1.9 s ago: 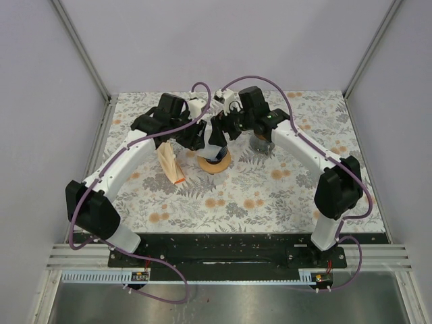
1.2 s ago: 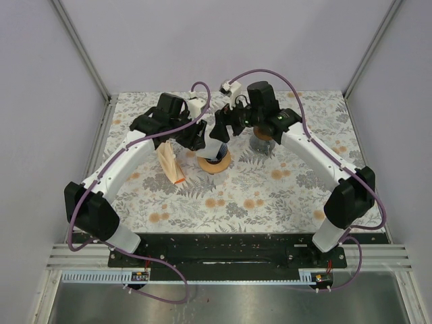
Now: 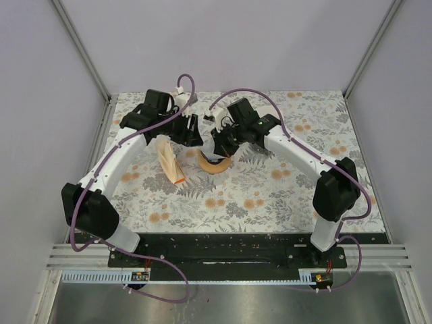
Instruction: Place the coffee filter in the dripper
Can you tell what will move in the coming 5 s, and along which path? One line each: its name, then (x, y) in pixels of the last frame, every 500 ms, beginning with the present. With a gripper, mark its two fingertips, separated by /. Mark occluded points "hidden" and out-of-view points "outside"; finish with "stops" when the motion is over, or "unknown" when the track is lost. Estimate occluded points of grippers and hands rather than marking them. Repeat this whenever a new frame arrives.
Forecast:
robot's left gripper: (194, 139)/(203, 143) (184, 131)/(193, 132) (177, 137)/(186, 138) (186, 146)/(193, 146) (191, 148)/(195, 148) (191, 147)/(197, 147) (192, 148)/(197, 147) (189, 146)/(195, 145) (196, 148)/(197, 148) stops
robot's right gripper: (215, 156)/(215, 156) (210, 156)/(210, 156) (208, 159)/(208, 159) (208, 159)/(208, 159) (208, 160)/(208, 160) (208, 160)/(208, 160) (207, 159)/(207, 159) stops

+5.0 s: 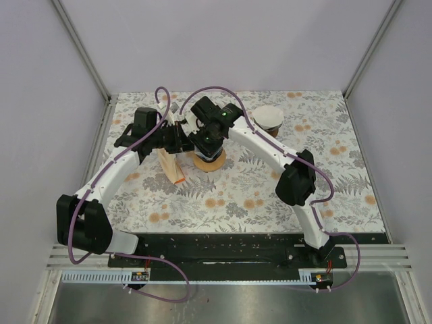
robot's left gripper: (196, 148)/(197, 148) (196, 147)/(196, 147) (195, 148)/(196, 148) (188, 144)/(194, 143) (186, 141)/(193, 141) (192, 147)/(193, 147) stops
robot's right gripper: (205, 157)/(209, 153) (207, 156)/(212, 150) (207, 152)/(213, 145) (206, 153)/(208, 151) (206, 155)/(207, 154) (203, 155)/(205, 153) (201, 150)/(205, 145) (209, 143)/(218, 136) (218, 134)/(223, 132) (219, 137)/(220, 137) (215, 145)/(215, 145)

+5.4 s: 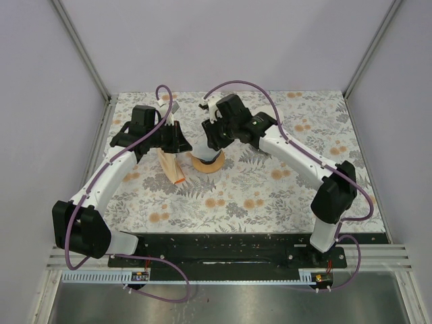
robot's left gripper: (191, 148)/(192, 148) (191, 148)/(192, 148) (191, 148)/(192, 148) (191, 148)/(192, 148) (191, 148)/(192, 148) (187, 146)/(196, 146) (183, 144)/(198, 145) (183, 138)/(197, 140) (184, 140)/(194, 142) (183, 145)/(193, 147) (183, 144)/(193, 146)
robot's right gripper: (208, 146)/(215, 141) (196, 154)/(206, 143) (192, 164)/(201, 152) (195, 161)/(197, 159) (190, 167)/(200, 154) (190, 168)/(202, 149) (193, 162)/(206, 145) (207, 140)/(214, 135) (213, 141)/(224, 135) (211, 150)/(223, 145) (210, 150)/(222, 145)

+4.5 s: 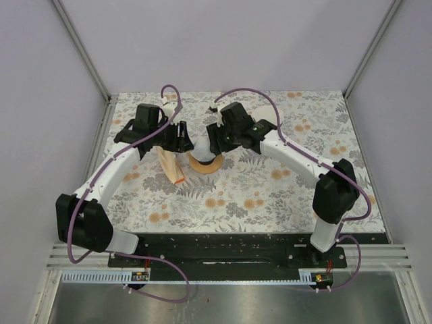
robot's left gripper: (183, 145)/(193, 147) (183, 144)/(193, 146) (182, 142)/(194, 145) (181, 138)/(195, 142) (182, 138)/(194, 141) (185, 137)/(199, 142) (186, 139)/(196, 143) (188, 140)/(197, 145) (190, 140)/(197, 144) (196, 141)/(200, 144) (187, 138)/(195, 142)
robot's right gripper: (211, 150)/(222, 145) (210, 150)/(222, 145) (207, 148)/(220, 141) (206, 147)/(220, 139) (210, 142)/(215, 138) (209, 142)/(213, 138) (209, 147)/(214, 142) (208, 147)/(214, 142) (205, 148)/(211, 142) (204, 148)/(208, 145) (204, 147)/(206, 145)

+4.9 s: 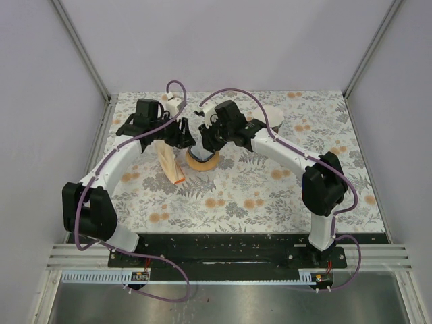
white paper coffee filter: (201, 148) (202, 148) (202, 148) (203, 147) (204, 146) (205, 146) (209, 148) stops
robot's left gripper: (188, 139)/(196, 143) (190, 135)/(201, 143) (191, 135)/(203, 141) (199, 137)/(202, 140) (200, 139)/(201, 140) (200, 139)/(201, 140) (198, 139)/(206, 147) (201, 139)/(211, 147) (206, 141)/(208, 142) (196, 134)/(209, 143) (188, 131)/(201, 140)
robot's right gripper: (204, 147)/(206, 145) (204, 147)/(206, 145) (204, 148)/(206, 145) (205, 147)/(207, 145) (204, 149)/(212, 142) (207, 151)/(218, 142) (212, 148)/(216, 145) (212, 148)/(215, 146) (213, 147)/(215, 145) (210, 151)/(220, 143) (209, 147)/(220, 137)

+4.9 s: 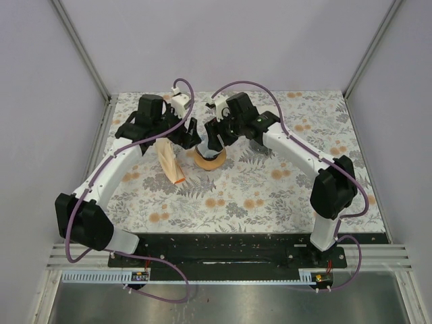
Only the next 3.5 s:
robot's left gripper: (188, 131)/(201, 140) (194, 134)/(206, 143) (185, 132)/(198, 141) (184, 132)/(198, 141) (182, 127)/(200, 139) (135, 117)/(159, 120) (115, 153)/(138, 150) (118, 152)/(140, 149)
robot's right gripper: (209, 147)/(220, 138) (209, 144)/(221, 134) (208, 147)/(219, 138) (209, 141)/(222, 130) (218, 129)/(234, 117) (300, 109)/(323, 111) (317, 130)/(339, 139) (314, 136)/(335, 144)

